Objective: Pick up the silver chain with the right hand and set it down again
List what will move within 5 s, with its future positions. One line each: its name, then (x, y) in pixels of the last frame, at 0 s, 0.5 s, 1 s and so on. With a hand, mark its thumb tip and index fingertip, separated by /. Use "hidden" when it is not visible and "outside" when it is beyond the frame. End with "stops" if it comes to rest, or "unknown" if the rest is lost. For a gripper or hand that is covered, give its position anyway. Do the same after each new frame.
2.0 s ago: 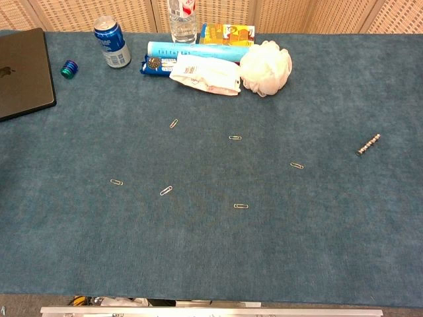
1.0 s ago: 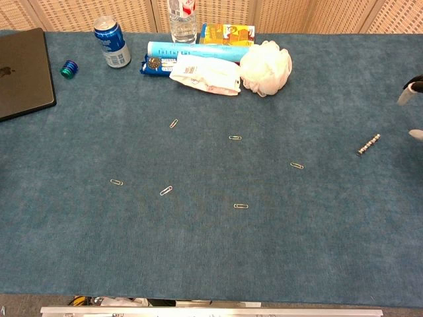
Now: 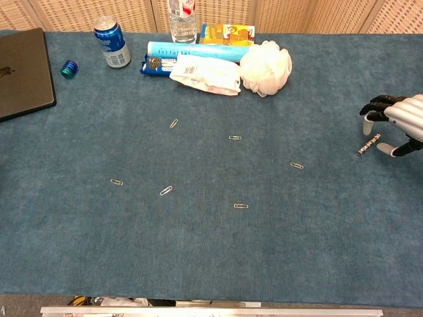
silver bead chain: (368, 145) (368, 145) (368, 145) (368, 145) (368, 145) (371, 146) (374, 149) stops
right robot hand: (378, 146)/(366, 133) (387, 147)/(376, 136) (386, 142)/(376, 132) (385, 141)/(376, 132) (382, 143)/(372, 133) (380, 144)/(373, 137) (384, 143)/(380, 141) (389, 144)/(382, 141) (390, 144)/(385, 143) (389, 141)/(381, 139) (392, 142)/(383, 139)

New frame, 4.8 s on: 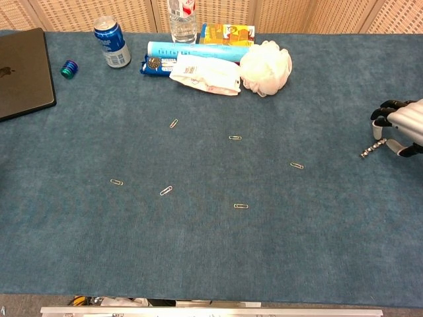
right robot hand: (387, 141)/(378, 139) (400, 144)/(389, 140) (398, 144)/(388, 140) (391, 147)/(382, 143) (402, 151)/(392, 147) (415, 154)/(406, 143) (408, 157)/(402, 142) (400, 159)/(395, 145) (397, 159)/(393, 147) (394, 156)/(391, 146) (392, 155)/(389, 146)

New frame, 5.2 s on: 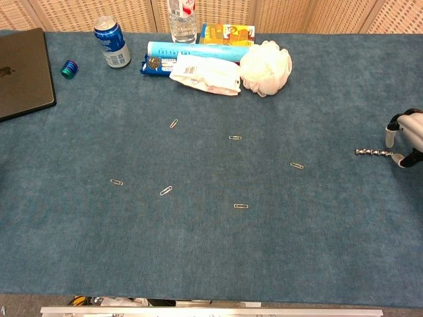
right robot hand: (393, 156)/(389, 147) (392, 157)/(389, 148) (392, 160)/(389, 148) (390, 160)/(387, 147) (387, 159)/(384, 146) (386, 159)/(384, 147) (386, 158)/(385, 150) (385, 158)/(384, 151) (384, 158)/(383, 151) (386, 157)/(385, 151) (388, 154)/(388, 147)

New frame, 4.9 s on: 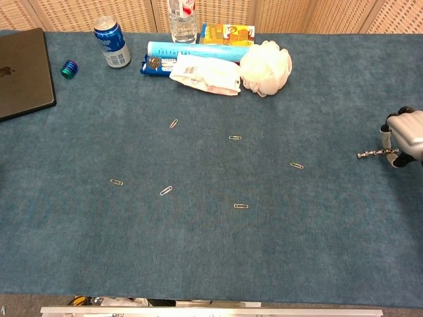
silver bead chain: (378, 153) (378, 148) (374, 140) (360, 126) (341, 116) (319, 122) (308, 130) (306, 145) (306, 154) (308, 156) (301, 133)
metal paper clip: (297, 166) (297, 166) (297, 166) (297, 166) (297, 166) (297, 166) (297, 166) (297, 166) (297, 166) (299, 166) (290, 143)
right robot hand: (388, 155)/(387, 149) (389, 149)/(388, 142) (384, 138)/(384, 132) (369, 124)/(368, 118) (348, 113)/(346, 107) (325, 119)/(323, 113) (313, 127)/(310, 122) (312, 141)/(309, 135) (311, 151)/(308, 145) (312, 153)/(309, 147) (305, 130)/(303, 124)

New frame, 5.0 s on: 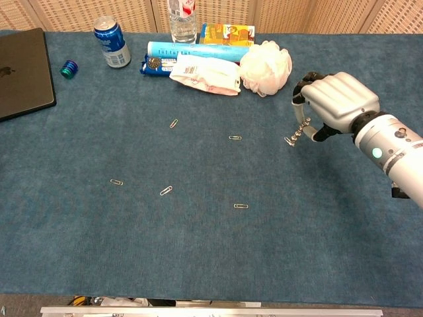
silver bead chain: (300, 131) (279, 119) (262, 118) (250, 122) (252, 123) (274, 126) (313, 136) (328, 147) (337, 153) (340, 156) (340, 157)
metal paper clip: (290, 141) (270, 129) (254, 128) (244, 132) (246, 133) (266, 136) (303, 146) (317, 156) (322, 160) stops
metal paper clip: (235, 137) (235, 137) (235, 137) (235, 137) (241, 137) (262, 139) (298, 149) (313, 158) (321, 161) stops
right robot hand: (305, 128)/(302, 123) (283, 115)/(280, 110) (266, 115)/(262, 109) (253, 118)/(250, 112) (256, 119)/(252, 113) (278, 122)/(275, 116) (317, 132)/(314, 127) (333, 143)/(330, 137) (340, 150)/(332, 137) (359, 145)/(348, 120) outside

